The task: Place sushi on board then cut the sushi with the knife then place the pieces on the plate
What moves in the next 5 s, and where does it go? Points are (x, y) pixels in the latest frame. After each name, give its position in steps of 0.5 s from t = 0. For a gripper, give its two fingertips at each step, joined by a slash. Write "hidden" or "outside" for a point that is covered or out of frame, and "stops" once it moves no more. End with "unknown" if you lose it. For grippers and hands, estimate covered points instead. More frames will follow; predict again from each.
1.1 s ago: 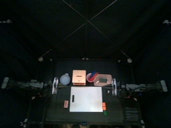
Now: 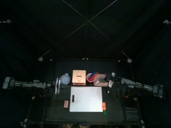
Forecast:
dark green sushi roll: (103, 80) (103, 80) (103, 80) (103, 80) (103, 80) (103, 80) (103, 81) (99, 86) (95, 92) (92, 95) (90, 96)
right gripper: (102, 79)/(100, 81) (103, 78)/(102, 83) (103, 78)/(102, 83) (103, 78)/(102, 83) (103, 79)/(103, 83) (103, 79)/(103, 82) (103, 80)/(103, 83) (99, 85)/(99, 88) (95, 90)/(96, 93) (93, 94)/(93, 97) (91, 95)/(90, 98)

